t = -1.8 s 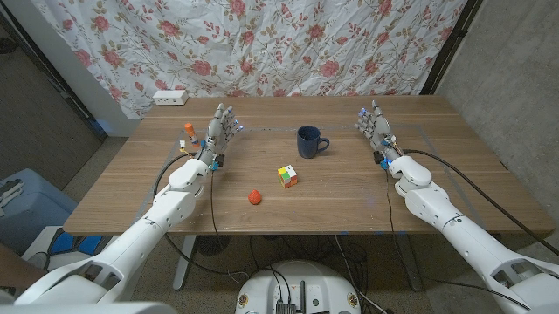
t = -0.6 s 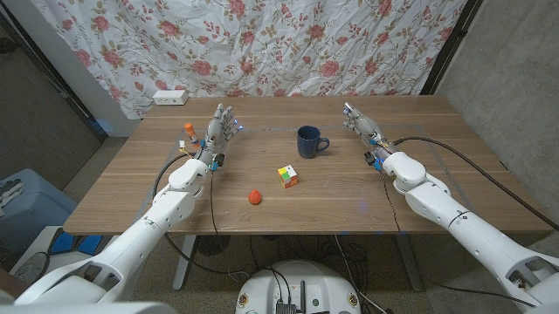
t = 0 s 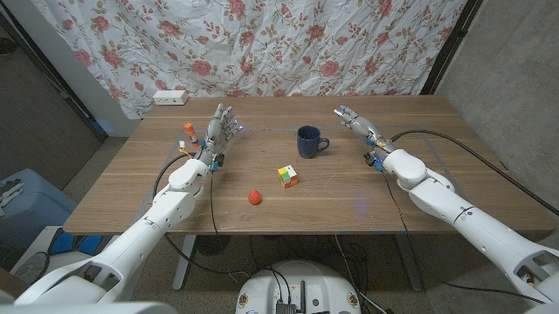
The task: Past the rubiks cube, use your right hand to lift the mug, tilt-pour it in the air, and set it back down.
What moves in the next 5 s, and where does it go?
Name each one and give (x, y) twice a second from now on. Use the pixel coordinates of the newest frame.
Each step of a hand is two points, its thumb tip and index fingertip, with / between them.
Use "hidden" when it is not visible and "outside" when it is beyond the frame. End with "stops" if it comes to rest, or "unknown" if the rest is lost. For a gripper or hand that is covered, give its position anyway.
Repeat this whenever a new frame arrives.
right robot hand: (335, 111)/(341, 107) (327, 119)/(336, 109) (322, 129)/(332, 113) (317, 136)/(327, 116) (315, 141)/(325, 118) (313, 144)/(325, 120) (311, 146)/(323, 122) (309, 146)/(321, 122) (306, 145)/(318, 122) stops

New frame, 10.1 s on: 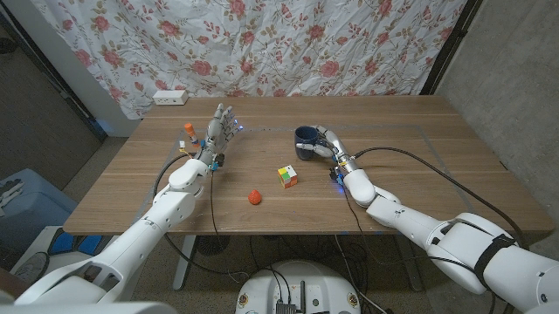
dark blue mug: (307, 143) (307, 143) (309, 140) (311, 138) (314, 136) (319, 134) (323, 133) (328, 133) (333, 132) (337, 131) (342, 131)
right robot hand: (297, 145)/(307, 127) (297, 145)/(308, 127) (298, 142)/(310, 124) (300, 141)/(313, 122) (303, 139)/(316, 119) (308, 139)/(319, 116) (313, 139)/(323, 115) (318, 140)/(326, 114) (323, 141)/(329, 114) (329, 141)/(331, 113) (334, 144)/(333, 114)

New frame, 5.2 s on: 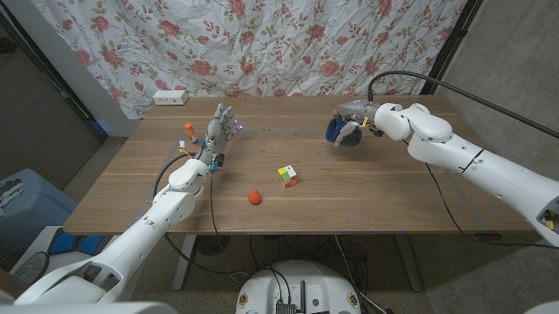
dark blue mug: (344, 132) (350, 134) (354, 135) (355, 136) (355, 137) (352, 135) stops
right robot hand: (335, 146)/(334, 115) (342, 149)/(336, 119) (346, 151)/(338, 121) (349, 152)/(338, 122) (349, 153)/(338, 122) (345, 150)/(337, 120) (343, 147)/(340, 116) (341, 143)/(343, 114) (339, 138)/(346, 111) (338, 136)/(349, 111) (339, 134)/(353, 112)

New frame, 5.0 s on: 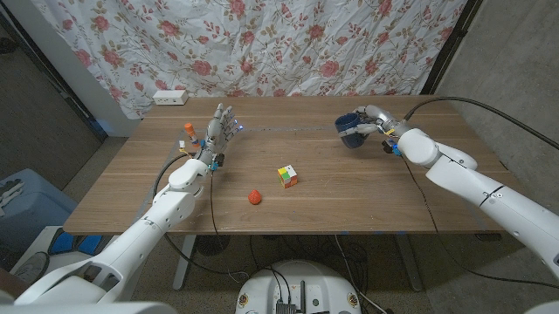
dark blue mug: (351, 131) (353, 131) (353, 133) (352, 135) (351, 137) (351, 140) stops
right robot hand: (339, 134)/(353, 112) (341, 133)/(356, 113) (341, 134)/(358, 115) (340, 136)/(357, 118) (339, 138)/(356, 121) (339, 141)/(356, 124) (338, 143)/(356, 126) stops

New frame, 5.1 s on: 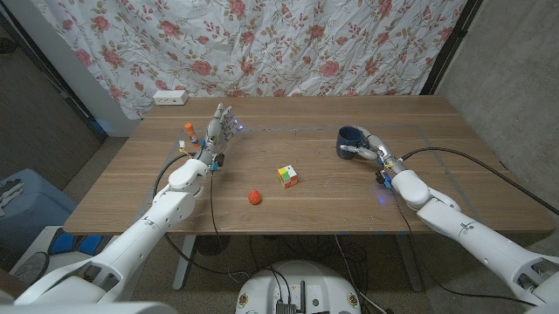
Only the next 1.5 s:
right robot hand: (341, 147)/(355, 127) (342, 146)/(355, 126) (348, 141)/(360, 126) (355, 135)/(366, 126)

